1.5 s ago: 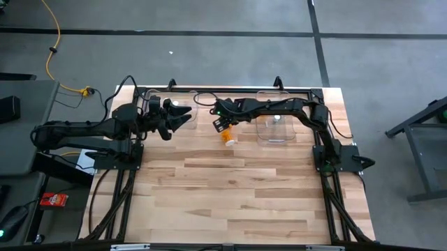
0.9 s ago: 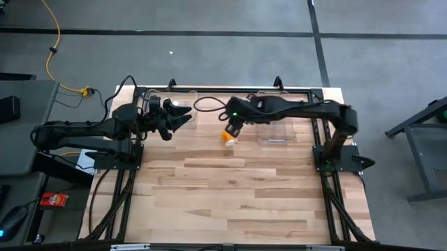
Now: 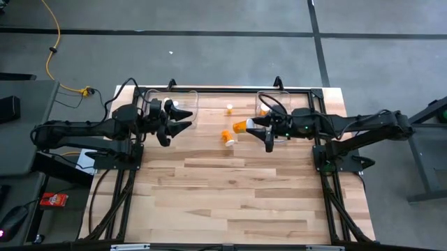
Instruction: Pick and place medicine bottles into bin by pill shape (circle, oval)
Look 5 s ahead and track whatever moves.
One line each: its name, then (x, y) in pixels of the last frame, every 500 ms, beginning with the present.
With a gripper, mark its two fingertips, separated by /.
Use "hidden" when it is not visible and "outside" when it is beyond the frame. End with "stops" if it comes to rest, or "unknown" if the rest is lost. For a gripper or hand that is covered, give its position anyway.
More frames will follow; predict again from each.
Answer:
large orange pill bottle: (243, 126) hidden hidden hidden (269, 120) (269, 120) (269, 120) hidden hidden (269, 120) (269, 120)
robot's left gripper: (193, 114)/(192, 123) (192, 112)/(192, 121) (192, 111)/(192, 120) (192, 111)/(192, 119) (192, 111)/(192, 119) (192, 110)/(192, 119) (192, 109)/(192, 118) (192, 109)/(192, 117) (192, 109)/(192, 118) (190, 105)/(192, 113) (209, 101)/(213, 108)
robot's right gripper: (246, 129)/(249, 121) (248, 124)/(252, 116) (273, 119)/(281, 115) (267, 120)/(275, 118) (265, 120)/(272, 118) (261, 119)/(272, 116) (260, 108)/(269, 103) (242, 122)/(245, 111) (241, 122)/(245, 111) (238, 110)/(246, 102) (236, 93)/(244, 84)

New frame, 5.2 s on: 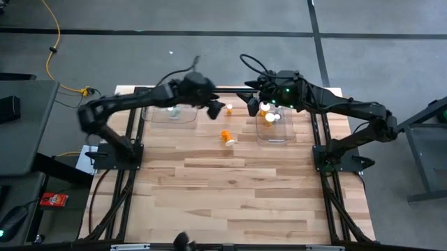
small orange pill bottle: (229, 109) hidden hidden hidden hidden hidden hidden hidden (217, 93) (211, 102) (205, 98)
robot's left gripper: (219, 98)/(224, 105) (230, 103)/(235, 109) (227, 102)/(233, 108) (228, 103)/(233, 108) (229, 103)/(233, 109) (229, 105)/(233, 111) (230, 104)/(233, 108) (230, 101)/(232, 105) (224, 81)/(226, 85) (207, 97)/(207, 101) (207, 98)/(207, 102)
robot's right gripper: (237, 93)/(244, 84) (237, 93)/(245, 84) (238, 90)/(247, 82) (238, 89)/(246, 81) (238, 84)/(248, 78) (239, 83)/(248, 77) (239, 83)/(248, 77) (239, 83)/(248, 77) (239, 90)/(247, 81) (231, 109)/(236, 100) (230, 109)/(234, 99)

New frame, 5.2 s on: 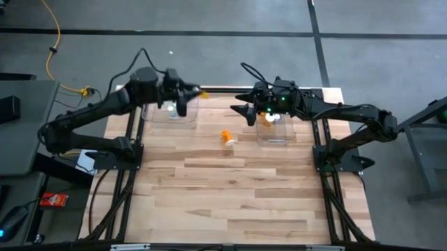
small orange pill bottle: (203, 94) hidden hidden hidden (182, 112) (182, 112) (182, 112) hidden hidden (182, 112) (182, 112)
robot's left gripper: (201, 89)/(202, 93) (181, 97)/(184, 99) (177, 109)/(181, 110) (180, 107)/(184, 108) (180, 106)/(185, 108) (179, 97)/(186, 99) (190, 72)/(193, 78) (200, 101)/(199, 110) (201, 104)/(200, 113) (201, 105)/(200, 115) (191, 104)/(189, 115)
robot's right gripper: (230, 107)/(235, 98) (231, 106)/(235, 97) (232, 102)/(237, 94) (232, 102)/(237, 93) (232, 102)/(237, 93) (232, 102)/(237, 93) (232, 101)/(238, 92) (232, 102)/(237, 93) (234, 109)/(239, 101) (229, 131)/(239, 125) (224, 144)/(234, 138)

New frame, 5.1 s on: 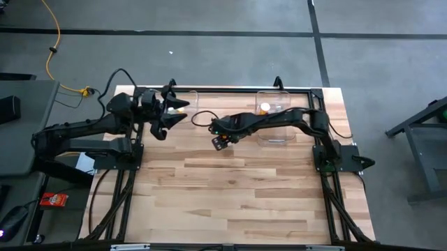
large orange pill bottle: (228, 138) (226, 137) (226, 138) (226, 138) (226, 138) (220, 112) (211, 97) (203, 92) (198, 91) (195, 92) (194, 93)
robot's left gripper: (189, 103)/(187, 114) (189, 103)/(186, 113) (189, 103)/(186, 113) (189, 103)/(187, 113) (189, 103)/(187, 114) (193, 108)/(192, 119) (197, 102)/(201, 113) (197, 89)/(202, 103) (197, 86)/(201, 99) (197, 84)/(201, 96) (198, 87)/(202, 99)
robot's right gripper: (223, 143)/(234, 137) (219, 134)/(229, 130) (219, 138)/(229, 134) (219, 137)/(228, 134) (219, 138)/(226, 135) (217, 116)/(224, 115) (205, 91)/(211, 93) (200, 81)/(205, 85) (197, 77)/(200, 82) (194, 82)/(197, 87) (194, 80)/(196, 85)

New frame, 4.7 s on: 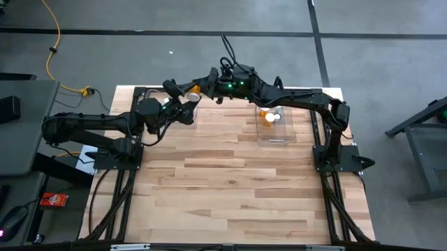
large orange pill bottle: (194, 93) (194, 94) (195, 98) (197, 106) (199, 112) (198, 113) (197, 109) (193, 100) (202, 110) (210, 122) (213, 125)
robot's left gripper: (197, 84)/(201, 96) (196, 86)/(200, 98) (198, 89)/(201, 99) (205, 100)/(206, 109) (206, 104)/(207, 113) (206, 105)/(207, 112) (206, 106)/(208, 113) (198, 91)/(202, 100) (207, 102)/(210, 111) (220, 125)/(220, 134) (220, 121)/(220, 130)
robot's right gripper: (193, 82)/(195, 87) (194, 79)/(196, 85) (192, 86)/(194, 92) (192, 99)/(194, 104) (192, 102)/(194, 107) (192, 101)/(194, 106) (196, 84)/(196, 88) (212, 73)/(212, 71) (220, 94)/(225, 87) (222, 109)/(224, 100) (222, 126)/(223, 110)

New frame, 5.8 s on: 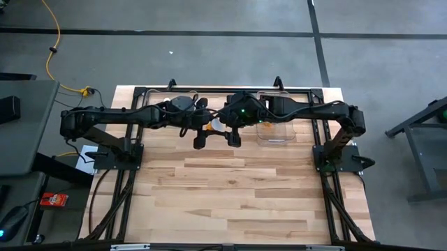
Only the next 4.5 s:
large orange pill bottle: (214, 125) (215, 124) (215, 124) (230, 120) (244, 115) (257, 112) (261, 116) (265, 119) hidden hidden
robot's left gripper: (221, 123)/(221, 132) (223, 122)/(222, 131) (223, 122)/(222, 131) (222, 119)/(222, 129) (208, 106)/(210, 122) (185, 96)/(189, 109) (179, 96)/(183, 109) stops
robot's right gripper: (216, 133)/(216, 118) (217, 131)/(217, 119) (217, 131)/(217, 121) (217, 129)/(218, 120) (231, 116)/(232, 107) (258, 115)/(261, 107) (275, 126)/(280, 120) (272, 124)/(278, 121) (270, 125)/(277, 122) (269, 126)/(278, 122)

